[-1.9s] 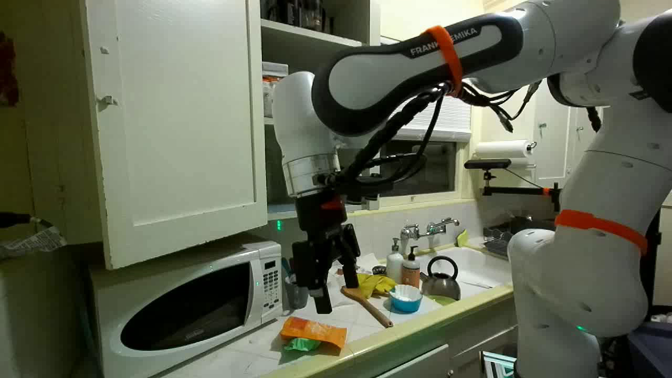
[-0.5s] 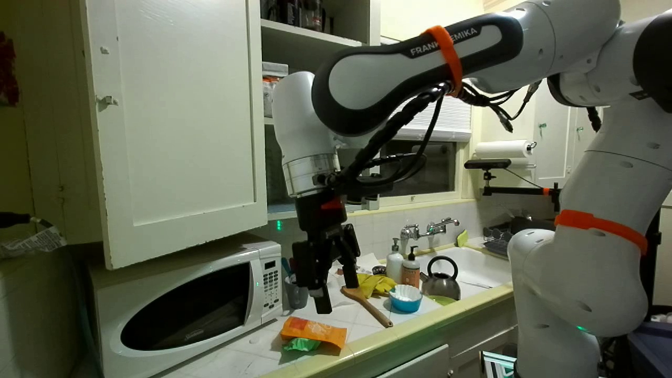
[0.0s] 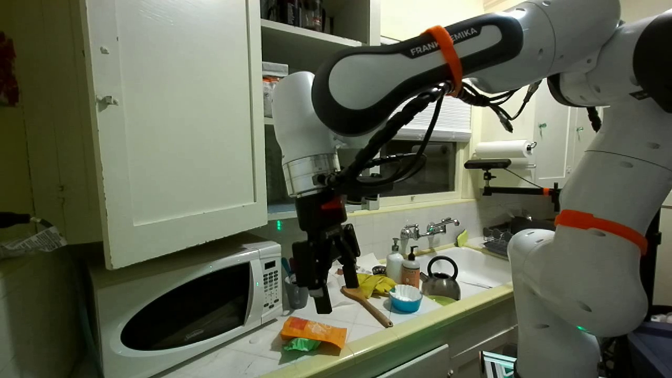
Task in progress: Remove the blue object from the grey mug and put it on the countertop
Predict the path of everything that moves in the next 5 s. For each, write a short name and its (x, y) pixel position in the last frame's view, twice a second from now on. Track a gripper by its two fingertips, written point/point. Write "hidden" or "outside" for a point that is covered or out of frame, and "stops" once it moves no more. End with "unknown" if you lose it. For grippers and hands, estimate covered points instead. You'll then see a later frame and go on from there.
gripper: (352, 287)/(327, 310) (352, 287)/(327, 310) (352, 287)/(327, 310) (352, 287)/(327, 310) (351, 282)/(322, 302) (368, 272)/(334, 284) (374, 281)/(339, 284) (366, 276)/(332, 277) (349, 259)/(321, 258) (357, 251)/(330, 253) (352, 249)/(326, 249)

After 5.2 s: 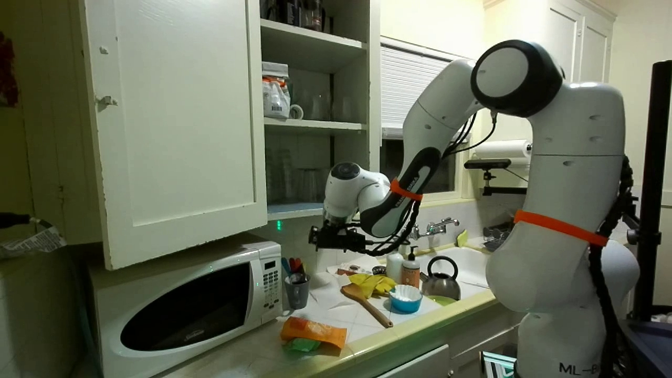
gripper: (344, 250)/(318, 249) (328, 267)/(303, 269) (315, 276)/(291, 276) (311, 273)/(291, 273) (301, 273)/(294, 272) (299, 264)/(297, 264) (314, 263)/(312, 263) (372, 276)/(369, 275) (386, 283)/(384, 282) (368, 293)/(366, 292) (350, 310)/(335, 304)

